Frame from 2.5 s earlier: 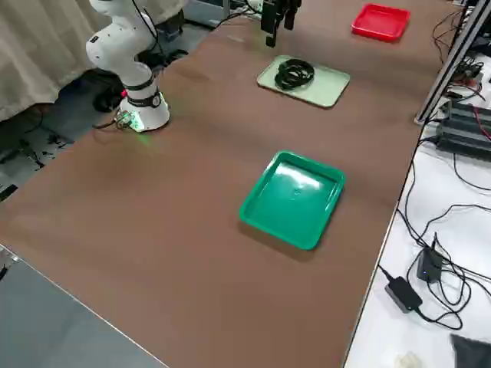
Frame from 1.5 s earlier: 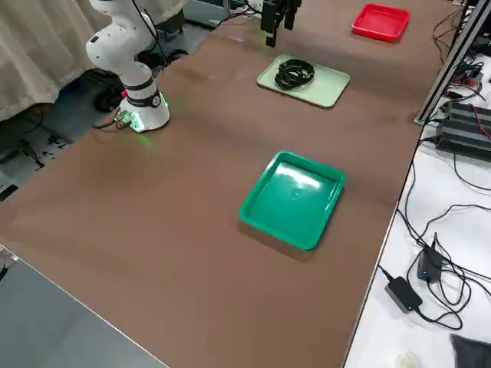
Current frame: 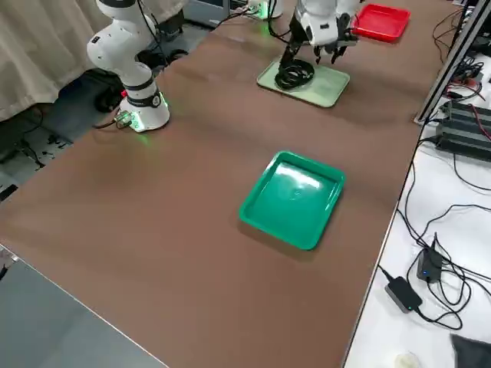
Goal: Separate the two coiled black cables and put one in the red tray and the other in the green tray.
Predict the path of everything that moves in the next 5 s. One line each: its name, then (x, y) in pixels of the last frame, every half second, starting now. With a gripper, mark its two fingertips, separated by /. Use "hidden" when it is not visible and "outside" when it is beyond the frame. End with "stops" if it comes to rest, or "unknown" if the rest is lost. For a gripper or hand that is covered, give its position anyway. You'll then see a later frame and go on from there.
coiled black cable with thick plug: (296, 72) (296, 72) (296, 72) (296, 72) (296, 72) (297, 71) (297, 71) hidden hidden hidden (320, 12)
left gripper: (282, 69)/(287, 59) (283, 77)/(288, 68) (284, 81)/(289, 74) (285, 81)/(288, 76) (285, 81)/(288, 77) (285, 81)/(288, 77) (285, 81)/(288, 77) (287, 82)/(290, 77) (289, 84)/(292, 79) (292, 88)/(295, 83) (294, 92)/(297, 87)
right gripper: (318, 63)/(332, 63) (310, 67)/(324, 69) (306, 69)/(319, 72) (307, 70)/(318, 73) (308, 70)/(317, 73) (309, 70)/(316, 72) (310, 70)/(315, 71) (315, 58)/(320, 59) (320, 43)/(325, 45) (325, 30)/(329, 32) (330, 17)/(334, 18)

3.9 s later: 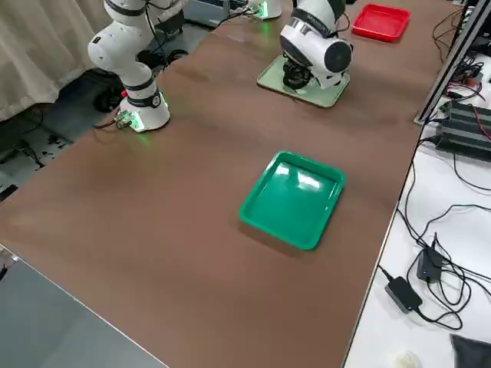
coiled black cable with thick plug: hidden hidden hidden (320, 12) (319, 11) (319, 10) (317, 9) (315, 8) (313, 7) (336, 6) (358, 4)
left gripper: (288, 83)/(292, 78) (291, 87)/(294, 82) (294, 91)/(297, 86) (296, 92)/(299, 87) (297, 87)/(300, 83) (298, 83)/(302, 78) (299, 80)/(302, 75) (299, 77)/(302, 73) (299, 74)/(302, 70) (297, 109)/(300, 104) (295, 143)/(297, 138)
right gripper: (319, 46)/(324, 48) (324, 33)/(328, 34) (329, 19)/(333, 21) (331, 11)/(336, 13) (331, 11)/(336, 13) (331, 11)/(335, 12) (329, 10)/(334, 11) (328, 9)/(333, 10) (327, 8)/(331, 9) (348, 6)/(353, 7) (369, 4)/(374, 5)

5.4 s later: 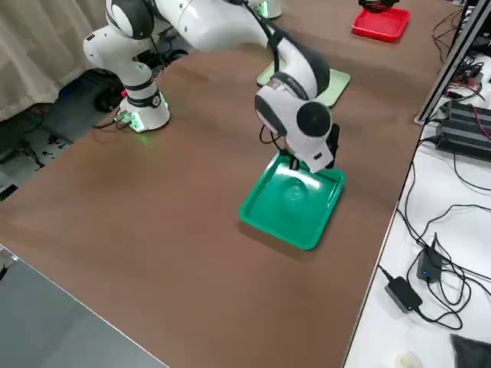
coiled black cable with thick plug: (377, 3) (382, 1) (384, 5) (385, 10) (385, 14) (384, 18) stops
coiled black cable with thin tip: hidden (302, 183) (302, 190) (302, 198) stops
left gripper: (293, 170)/(295, 166) (292, 194)/(294, 190) (291, 202)/(294, 196) (290, 206)/(294, 198) (297, 175)/(300, 164) (303, 144)/(307, 131) (296, 100)/(300, 87) (285, 53)/(290, 41) (276, 44)/(281, 32) (272, 44)/(277, 32) (272, 44)/(277, 33)
right gripper: (386, 3)/(391, 4) outside outside (394, 8)/(400, 9) outside outside outside outside outside outside outside

